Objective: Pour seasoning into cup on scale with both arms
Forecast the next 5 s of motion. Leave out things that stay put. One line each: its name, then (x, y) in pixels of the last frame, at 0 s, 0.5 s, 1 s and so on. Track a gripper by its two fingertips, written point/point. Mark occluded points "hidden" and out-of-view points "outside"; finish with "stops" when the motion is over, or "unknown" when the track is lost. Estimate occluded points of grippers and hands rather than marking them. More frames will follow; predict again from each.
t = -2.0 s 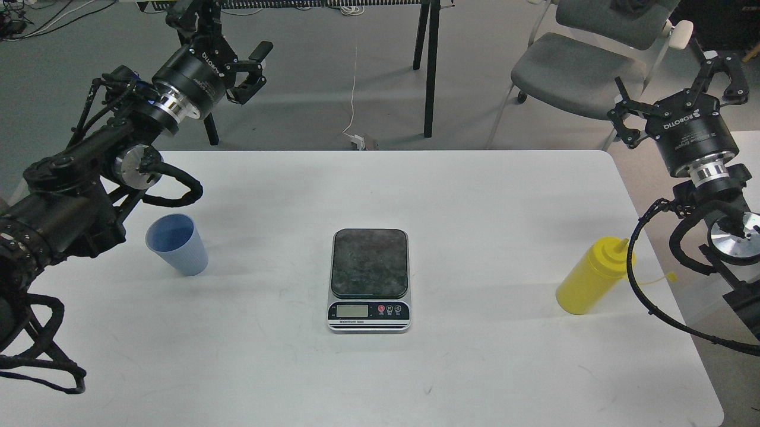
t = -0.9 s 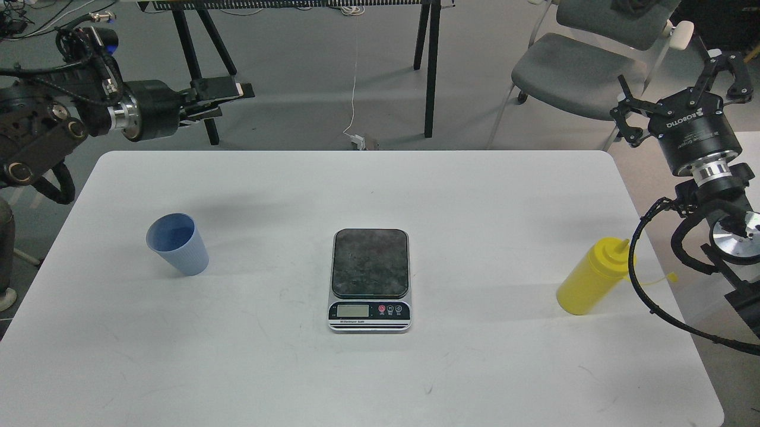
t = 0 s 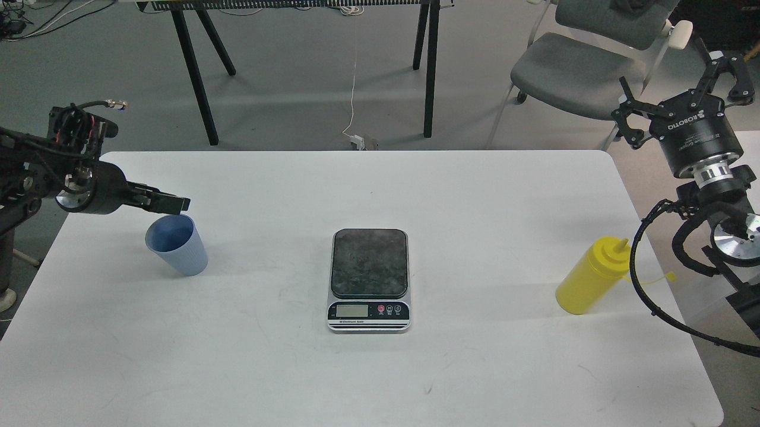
blue plastic cup: (177, 244) (177, 244) (177, 244) (177, 244) (175, 242) (172, 241) (177, 226) (249, 206) (318, 218) (361, 232) (368, 234)
robot's left gripper: (189, 203)/(149, 189) (175, 212)/(142, 200) (166, 225)/(132, 213) (159, 226)/(135, 218) (161, 239)/(143, 233) (155, 235)/(151, 234) (163, 216)/(160, 215) (250, 190)/(247, 187) (327, 203)/(325, 199) (359, 217)/(357, 212) (369, 217)/(366, 213)

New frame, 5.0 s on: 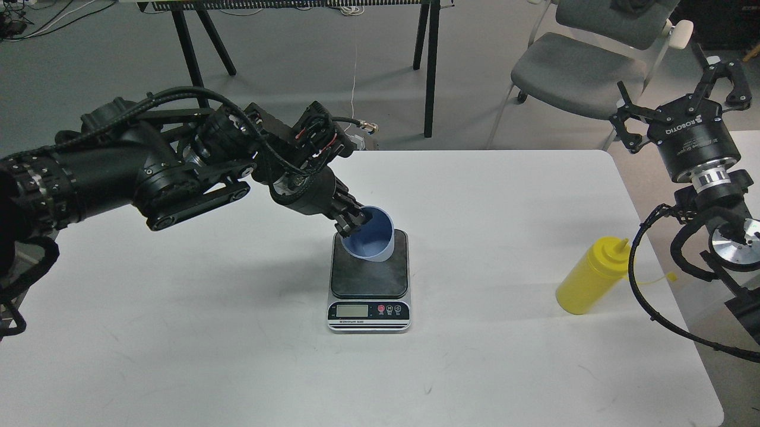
blue plastic cup: (368, 234) (382, 243) (388, 238) (388, 237) (380, 235) (385, 235) stops
robot's left gripper: (368, 219)/(366, 214) (375, 225)/(372, 220) (376, 228)/(368, 213) (394, 198)/(382, 181) outside outside outside outside outside outside outside
robot's right gripper: (695, 46)/(625, 79) (693, 50)/(623, 83) (693, 50)/(623, 83) (693, 51)/(624, 83) (745, 57)/(671, 91) outside/(716, 229) (709, 274)/(653, 296) (649, 288)/(598, 309) (636, 271)/(583, 289) (605, 260)/(558, 277) (633, 237)/(583, 254)

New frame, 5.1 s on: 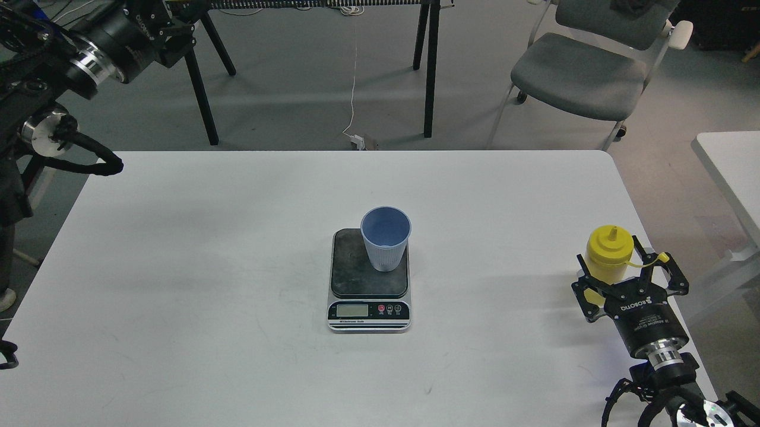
yellow squeeze bottle: (606, 267) (606, 267) (604, 225) (549, 144) (474, 108) (419, 116) (389, 116) (389, 114) (389, 121) (409, 120) (525, 61)
robot's right gripper: (633, 237)/(583, 253) (620, 237)/(595, 245) (622, 216)/(597, 226) (548, 112)/(535, 132) (425, 141)/(433, 151) (390, 156)/(403, 153) (374, 167)/(388, 154) (385, 165)/(397, 148) (385, 171)/(397, 154) (385, 169)/(398, 154) (500, 56)/(494, 79)

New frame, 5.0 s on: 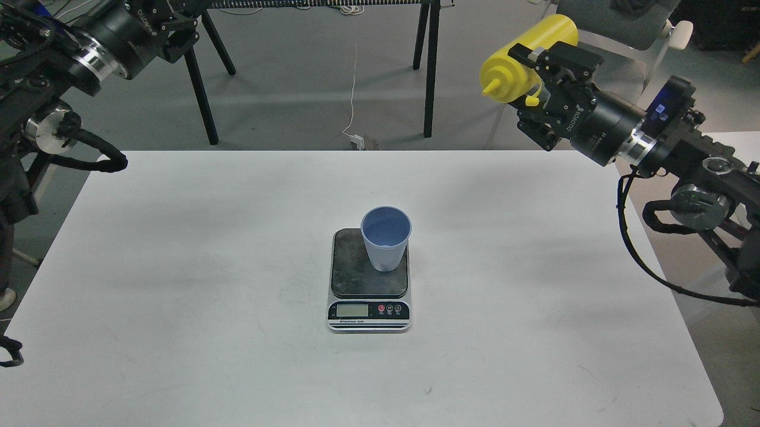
yellow squeeze bottle: (528, 59) (660, 127) (624, 202) (612, 220) (605, 238) (605, 248) (603, 255) (596, 258) stops
robot's left gripper: outside outside/(209, 1) outside/(217, 7) outside/(216, 7) outside/(213, 7) outside/(215, 9) outside/(217, 17) outside/(218, 18) outside/(217, 18) outside/(222, 25) outside/(222, 22)
robot's right gripper: (504, 55)/(497, 79) (695, 97)/(664, 98) (661, 187)/(637, 179) (648, 204)/(623, 197) (639, 220)/(614, 212) (638, 231)/(613, 225) (638, 237)/(612, 230) (644, 246)/(588, 234) (658, 264)/(599, 261) (710, 268)/(646, 277) outside/(723, 127)

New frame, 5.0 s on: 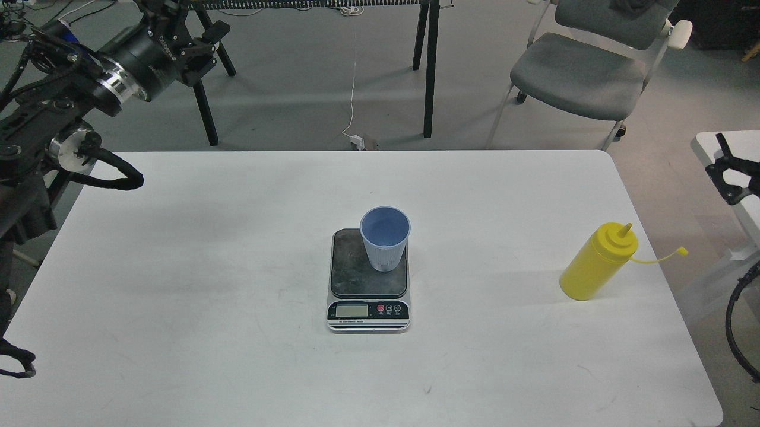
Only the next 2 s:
robot's left gripper: outside/(222, 22) outside/(220, 20) outside/(217, 16) outside/(227, 25) (208, 1)/(225, 47)
robot's right gripper: outside/(719, 121) outside/(561, 1) (584, 16)/(520, 44) (568, 44)/(511, 72) (568, 27)/(508, 56)

